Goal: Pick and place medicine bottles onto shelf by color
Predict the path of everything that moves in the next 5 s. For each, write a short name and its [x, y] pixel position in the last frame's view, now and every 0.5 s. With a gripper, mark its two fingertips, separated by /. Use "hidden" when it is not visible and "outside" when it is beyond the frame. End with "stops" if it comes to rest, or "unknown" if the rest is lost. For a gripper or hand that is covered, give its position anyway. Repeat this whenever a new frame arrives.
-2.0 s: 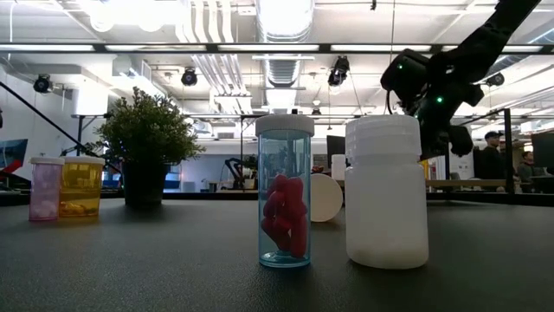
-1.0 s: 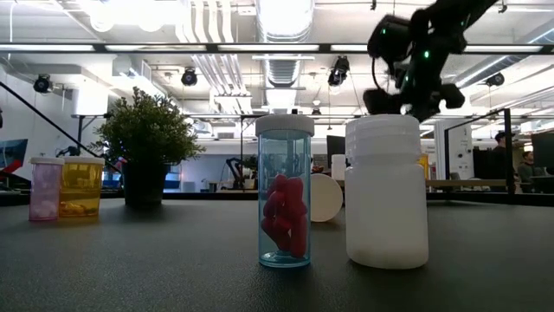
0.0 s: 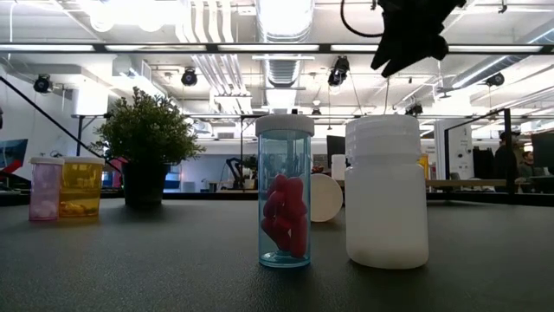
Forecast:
pink pill bottle with white cap: [46, 189] [46, 189] [46, 189] [46, 189] [46, 189] [46, 189] [51, 188] [77, 175] [148, 142] [191, 158] [233, 174]
left gripper: outside [141, 36]/[158, 20] [61, 75]/[93, 67] [36, 128]/[73, 122] [23, 167]/[64, 163] [22, 181]/[63, 177] [35, 185]/[67, 183] [61, 180]/[86, 175] [136, 155]/[157, 141] [179, 165]/[200, 154] [222, 175]/[242, 167]
right gripper: [372, 68]/[383, 77] [384, 71]/[392, 79] [395, 89]/[402, 95] [400, 98]/[405, 103] [398, 99]/[405, 104] [392, 95]/[399, 101] stops

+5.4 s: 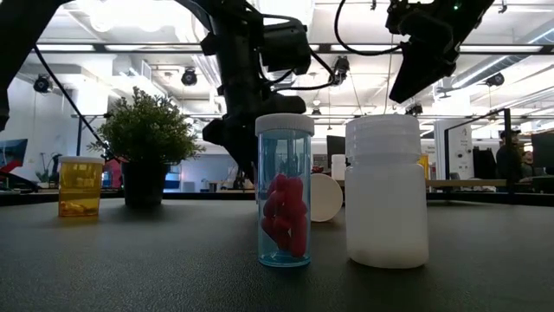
left gripper: [256, 184]/[276, 178] [257, 185]/[276, 179] [257, 186]/[276, 181] [249, 166]/[265, 160] [238, 140]/[252, 134] [220, 99]/[234, 86] [193, 41]/[207, 20] [180, 38]/[193, 17] [165, 54]/[178, 36] [159, 61]/[172, 43] [158, 61]/[172, 43]
right gripper: [390, 97]/[399, 103] [388, 96]/[398, 103] [386, 96]/[397, 102] [375, 88]/[386, 96] [363, 79]/[374, 88] [333, 81]/[344, 91] [281, 111]/[292, 123] [263, 126]/[274, 138] [262, 128]/[274, 138] [262, 137]/[274, 147] [261, 152]/[274, 160]

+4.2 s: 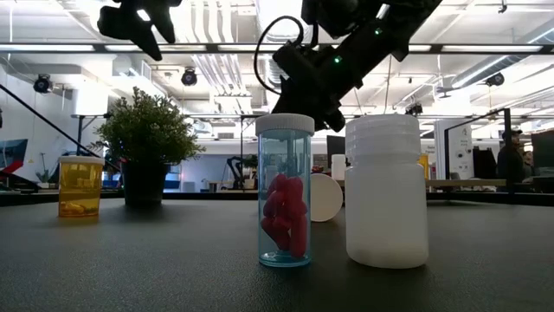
left gripper: [159, 61]/[172, 43] [159, 61]/[172, 43] [159, 61]/[171, 43] [159, 61]/[171, 43] [160, 61]/[171, 43] [161, 61]/[171, 44] [165, 59]/[174, 46] [170, 54]/[177, 45] [173, 51]/[180, 42] [177, 49]/[185, 42] [181, 50]/[190, 43]
right gripper: [262, 128]/[274, 139] [261, 143]/[274, 152] [258, 159]/[272, 167] [246, 177]/[265, 182] [255, 178]/[270, 183] [280, 146]/[292, 153] [332, 125]/[346, 132] [366, 140]/[384, 144] [373, 155]/[391, 159] [374, 162]/[392, 165] [370, 162]/[388, 165]

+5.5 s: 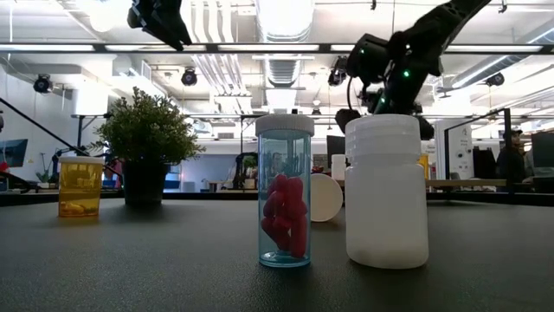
amber pill bottle with white cap: [80, 186] [80, 186] [80, 186] [80, 186] [80, 186] [80, 186] [80, 186] [80, 186] [80, 186] [79, 186] [66, 186]
left gripper: [182, 50]/[190, 44] [182, 51]/[190, 45] [182, 51]/[190, 46] [182, 51]/[190, 46] [182, 51]/[190, 46] [182, 52]/[190, 45] [183, 54]/[191, 43] [159, 79]/[173, 60] [100, 114]/[126, 102] [76, 157]/[107, 156] [64, 166]/[95, 167]
right gripper: [363, 157]/[381, 159] [371, 162]/[389, 164] [373, 169]/[392, 171] [373, 170]/[396, 172] [369, 154]/[399, 158] [364, 124]/[392, 131] [354, 95]/[374, 107] [351, 78]/[367, 91] [354, 86]/[368, 95] stops

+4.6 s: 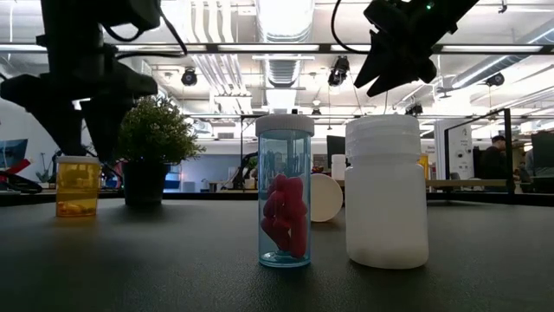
amber pill bottle with white cap: [78, 186] [63, 186] [54, 186] [53, 186] [94, 175] [169, 178] [233, 184] [260, 181] [273, 171] [276, 176] [281, 179]
left gripper: [74, 162]/[105, 162] [61, 167]/[93, 168] [53, 171]/[85, 172] [55, 171]/[85, 172] [89, 158]/[123, 160] [162, 160]/[193, 162] [227, 166]/[254, 166] [255, 165]/[280, 164] [267, 155]/[292, 153] [268, 161]/[293, 160] [273, 163]/[298, 162]

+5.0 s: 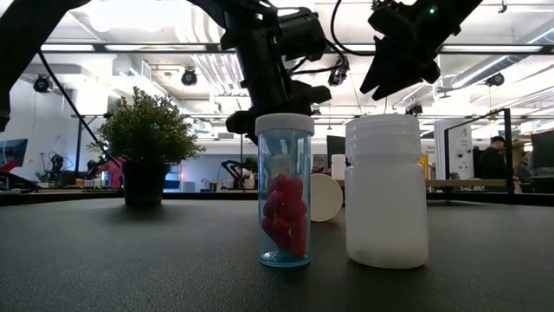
amber pill bottle with white cap: [281, 179] [285, 179] [287, 180] [287, 184] [293, 182] [293, 181] [300, 178] [300, 179] [299, 181] [300, 184] [306, 186]
left gripper: [273, 163]/[298, 162] [276, 163]/[301, 162] [279, 165]/[304, 162] [278, 168]/[303, 166] [282, 167]/[313, 166] [282, 167]/[314, 165] [286, 165]/[320, 163] [284, 166]/[320, 164] [282, 168]/[318, 166] [281, 170]/[319, 169] [282, 158]/[324, 154]

